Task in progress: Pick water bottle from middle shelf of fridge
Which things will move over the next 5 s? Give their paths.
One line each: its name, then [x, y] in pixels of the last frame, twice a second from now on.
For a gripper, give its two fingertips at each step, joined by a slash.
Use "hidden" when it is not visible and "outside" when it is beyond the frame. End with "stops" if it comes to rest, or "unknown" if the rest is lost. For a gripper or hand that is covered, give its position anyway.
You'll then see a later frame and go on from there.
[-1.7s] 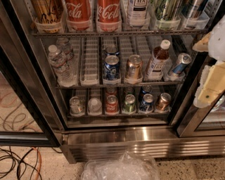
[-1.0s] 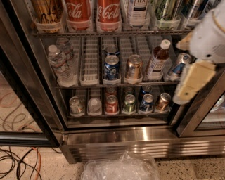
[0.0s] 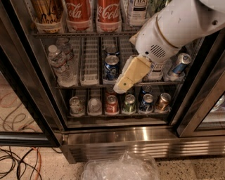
robot gripper: [115, 90]/[130, 40] [136, 116]/[148, 48] [157, 141]/[165, 55] [168, 156]/[174, 61] [156, 147]/[165, 62] [132, 132]/[141, 63] [117, 127]/[128, 64] [105, 127]/[118, 66] [88, 125]/[107, 69] [72, 122]/[94, 69] [61, 122]/[87, 70]

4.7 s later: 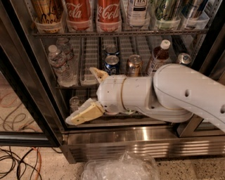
robot gripper: [66, 121]/[90, 69] [58, 123]/[85, 71] [50, 125]/[80, 72] [44, 126]/[78, 74] [49, 120]/[90, 77] [19, 124]/[66, 72] [18, 121]/[65, 70] [4, 113]/[57, 62] [0, 102]/[62, 59] [0, 101]/[63, 59] [0, 107]/[59, 66]

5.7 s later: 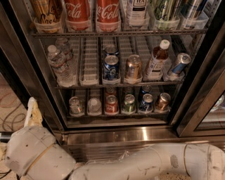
robot gripper: [0, 141]/[32, 98] [0, 132]/[42, 95] [0, 123]/[53, 91] [2, 113]/[66, 88] [9, 99]/[85, 86] [26, 94]/[93, 84] [32, 91]/[96, 81] [36, 86]/[97, 77] [40, 80]/[98, 72] [44, 76]/[95, 68] [44, 75]/[83, 69]

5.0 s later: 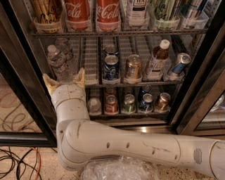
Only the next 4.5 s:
clear plastic water bottle: [60, 66] [60, 66] [60, 66] [60, 66] [60, 66] [60, 66] [60, 66] [60, 66] [60, 63] [59, 62]
robot gripper: [44, 75]/[83, 69] [43, 73]/[78, 68] [45, 70]/[76, 65] [46, 69]/[75, 64] [47, 68]/[74, 63] [49, 67]/[72, 62] [50, 67]/[70, 62] [49, 65]/[70, 61] [48, 63]/[70, 59] [47, 62]/[70, 57]

